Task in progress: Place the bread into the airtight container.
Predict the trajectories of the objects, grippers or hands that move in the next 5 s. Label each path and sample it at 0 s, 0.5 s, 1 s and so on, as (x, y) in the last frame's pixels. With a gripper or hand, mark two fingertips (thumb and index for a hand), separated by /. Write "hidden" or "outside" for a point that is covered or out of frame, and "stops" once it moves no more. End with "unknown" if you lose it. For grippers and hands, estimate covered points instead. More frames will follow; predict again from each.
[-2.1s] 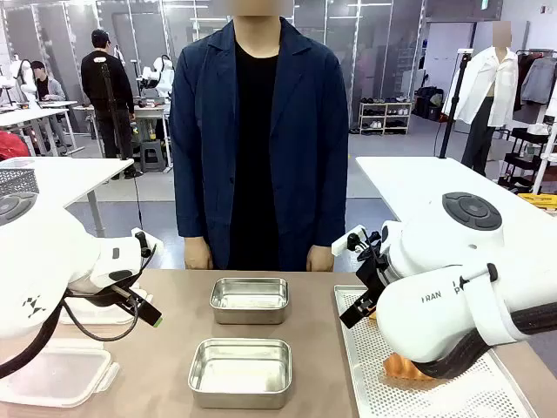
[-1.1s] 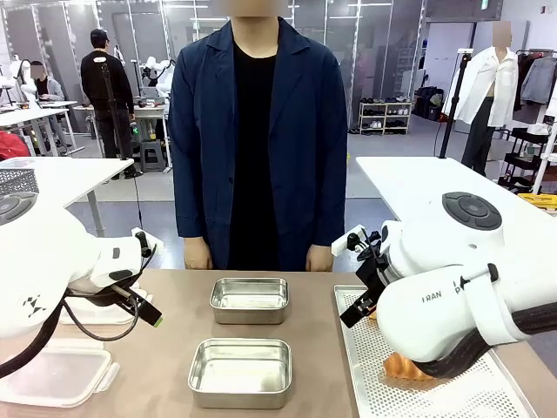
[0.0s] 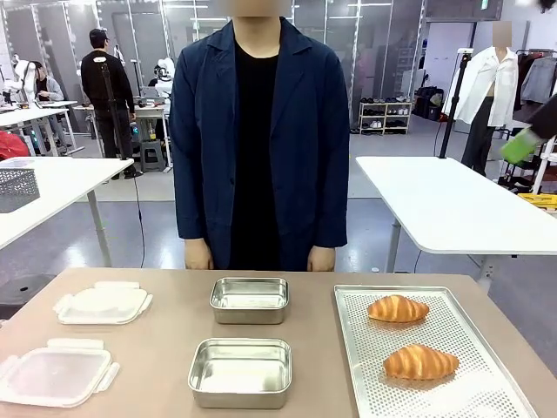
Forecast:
large croissant: (420, 362) (420, 362) (420, 362) (420, 362) (420, 362) (420, 362) (420, 362) (420, 362) (421, 363) (421, 363) (419, 351)
robot's right gripper: (546, 134)/(514, 152) outside outside (482, 224)/(500, 264) (442, 296)/(458, 337) (426, 311)/(437, 348) (421, 319)/(430, 355) (417, 334)/(426, 369) (418, 344)/(426, 378) (416, 357)/(420, 375) (417, 350)/(420, 363)

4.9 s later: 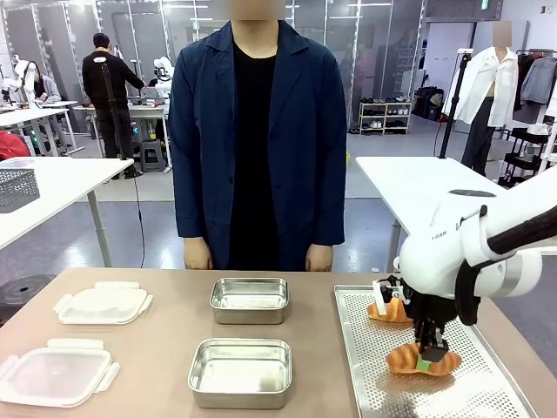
large croissant: (423, 360) (403, 316) (315, 320) (257, 342) (247, 351) (243, 358) (238, 374) stops
hand on the left: (211, 268)/(204, 276) (212, 268)/(205, 276) (209, 267)/(202, 275) (207, 267)/(200, 275) (207, 268)/(200, 275) (208, 268)/(201, 276) (208, 268)/(201, 276) (208, 268)/(201, 276) (209, 268)/(202, 276) (211, 268)/(204, 276) (182, 262)/(175, 271)
hand on the right: (307, 270)/(313, 279) (308, 269)/(314, 278) (307, 269)/(313, 278) (305, 269)/(312, 277) (306, 269)/(312, 277) (306, 269)/(312, 277) (306, 269)/(312, 277) (307, 269)/(313, 277) (307, 269)/(313, 277) (308, 270)/(314, 279) (284, 266)/(285, 277)
robot's right gripper: (419, 356)/(422, 369) (396, 311)/(396, 323) (313, 313)/(310, 327) (255, 336)/(250, 351) (248, 344)/(240, 365) (247, 338)/(236, 367) (247, 335)/(235, 364) (247, 336)/(235, 365) (250, 325)/(238, 354) (338, 269)/(334, 297) (429, 271)/(436, 299)

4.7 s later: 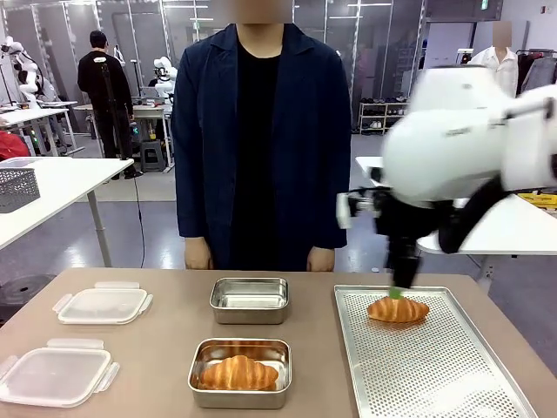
large clear plastic lid: (53, 375) (53, 375) (61, 368) (98, 334) (151, 306) (229, 328) (240, 361) stops
hand on the left: (211, 268)/(205, 276) (162, 258)/(156, 268) (101, 272)/(94, 283) (86, 288)/(84, 298) (97, 300)/(96, 310) (173, 321)/(167, 334) (196, 346)/(199, 372) (228, 336)/(230, 390) (211, 349)/(174, 401) (170, 309)/(145, 338) (212, 257)/(205, 264)
hand on the right: (308, 271)/(314, 280) (268, 262)/(266, 275) (217, 271)/(211, 291) (198, 281)/(186, 304) (206, 292)/(194, 315) (287, 323)/(289, 339) (287, 347)/(283, 377) (256, 339)/(246, 390) (273, 357)/(298, 407) (335, 309)/(353, 351) (354, 246)/(360, 254)
robot's right gripper: (386, 270)/(388, 296) (431, 271)/(439, 299) (430, 264)/(438, 290) (408, 272)/(415, 293) (398, 290)/(404, 310) (471, 264)/(471, 285) outside (550, 310)/(546, 333) outside/(552, 337) stops

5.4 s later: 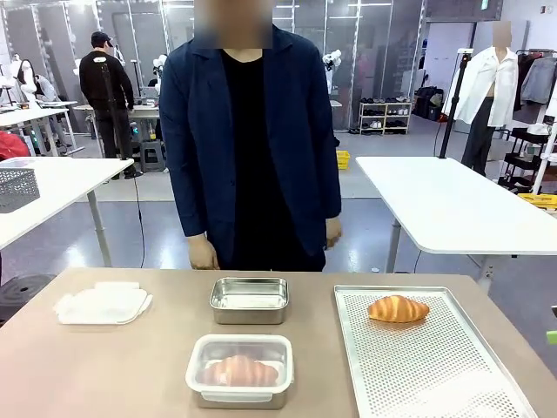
small croissant: (398, 309) (398, 309) (398, 309) (398, 309) (398, 309) (398, 309) (397, 307) (395, 302) (352, 286) (299, 268) (278, 274)
hand on the left: (216, 266)/(209, 274) (223, 265)/(217, 273) (235, 255)/(230, 262) (247, 254)/(242, 261) (223, 254)/(218, 261) (209, 256)/(205, 263) (213, 259)/(209, 266) (215, 259)/(210, 266) stops
hand on the right: (327, 243)/(330, 247) (286, 259)/(286, 270) (331, 256)/(333, 265) (329, 258)/(331, 267) (312, 258)/(314, 266) (302, 259)/(304, 267) (298, 260)/(300, 269) (300, 260)/(302, 269) (302, 260)/(305, 268) stops
robot's right gripper: outside/(553, 337) (552, 307)/(548, 332) (444, 258)/(453, 287) (394, 274)/(404, 301) (394, 284)/(404, 309) (396, 291)/(404, 314) (396, 305)/(400, 317) (395, 304)/(398, 311) (362, 264)/(362, 268) (300, 262)/(299, 266) (265, 273)/(265, 278)

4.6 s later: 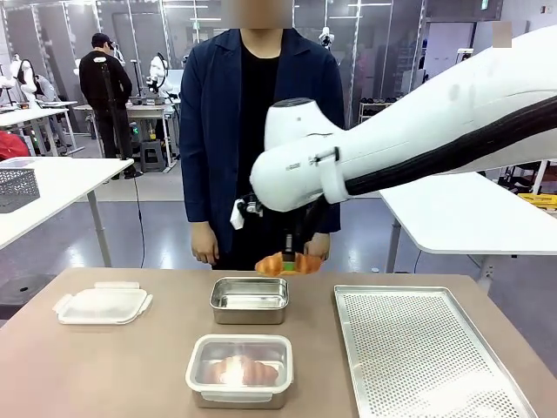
small croissant: (288, 264) (276, 277) (263, 289) (252, 300) (246, 300) stops
small clear plastic lid: (104, 305) (104, 305) (104, 305) (104, 305) (104, 305) (104, 305) (104, 305) (104, 305) (109, 300) (154, 281) (248, 254)
hand on the left: (218, 257)/(213, 264) (217, 256)/(213, 263) (217, 256)/(213, 263) (217, 255)/(212, 262) (216, 255)/(211, 262) (214, 257)/(210, 263) (207, 258)/(203, 266) (153, 264)/(146, 276) (82, 273)/(70, 289) (122, 270)/(113, 282) (212, 254)/(207, 265)
hand on the right: (305, 259)/(307, 267) (304, 259)/(307, 268) (304, 260)/(307, 269) (304, 260)/(306, 269) (302, 259)/(305, 268) (299, 259)/(302, 268) (292, 259)/(294, 267) (245, 259)/(246, 272) (173, 267)/(170, 286) (193, 269)/(191, 284) (283, 246)/(288, 254)
robot's right gripper: (291, 263)/(290, 268) (261, 275)/(260, 280) (255, 274)/(251, 291) (257, 268)/(252, 291) (256, 269)/(252, 292) (256, 269)/(252, 292) (262, 251)/(255, 273) (356, 218)/(342, 235) (509, 203)/(483, 215) outside outside

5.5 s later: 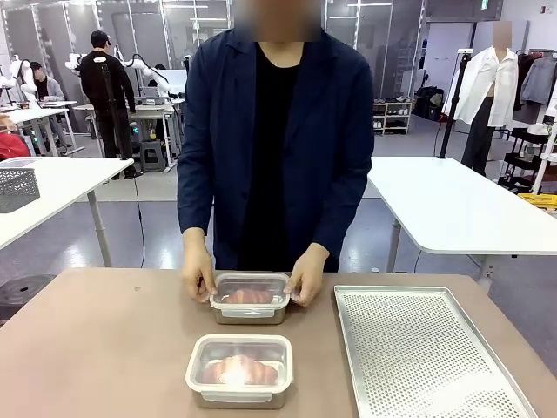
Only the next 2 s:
hand on the left: (213, 291)/(205, 300) (219, 289)/(215, 303) (242, 277)/(248, 309) (228, 283)/(210, 316) (207, 263)/(208, 273)
hand on the right: (287, 290)/(297, 303) (281, 288)/(283, 303) (262, 281)/(247, 302) (280, 288)/(282, 323) (332, 260)/(328, 280)

